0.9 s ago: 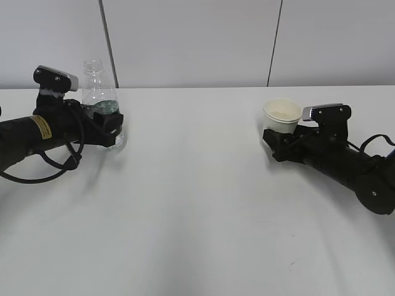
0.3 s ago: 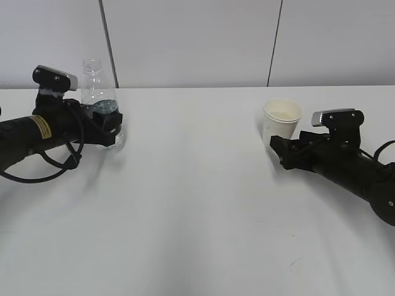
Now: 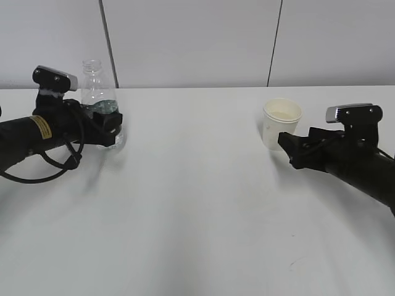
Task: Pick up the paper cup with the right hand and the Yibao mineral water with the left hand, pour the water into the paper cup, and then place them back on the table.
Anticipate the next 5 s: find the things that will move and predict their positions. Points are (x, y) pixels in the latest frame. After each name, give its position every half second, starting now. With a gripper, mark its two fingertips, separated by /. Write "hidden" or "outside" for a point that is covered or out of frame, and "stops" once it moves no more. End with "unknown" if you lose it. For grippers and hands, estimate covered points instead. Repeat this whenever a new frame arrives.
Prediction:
clear water bottle with green label: (102, 107) (104, 115) stops
robot's left gripper: (107, 112)/(120, 118) (107, 119)/(122, 125) (106, 119)/(122, 126) (103, 119)/(124, 127) (98, 107)/(121, 116) (90, 85)/(114, 92) (66, 60)/(93, 63) (29, 34)/(61, 35) (17, 29)/(50, 26) outside/(28, 63) outside/(24, 78)
robot's right gripper: (284, 139)/(310, 134) (293, 116)/(321, 112) (294, 113)/(322, 108) (297, 104)/(325, 99) (297, 103)/(325, 99) (305, 87)/(335, 83) (316, 51)/(349, 49) (349, 26)/(386, 28) (382, 25)/outside outside (390, 59)/outside

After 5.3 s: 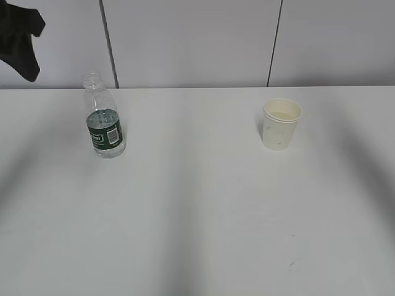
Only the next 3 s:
robot's left gripper: outside/(25, 70) outside outside outside stops

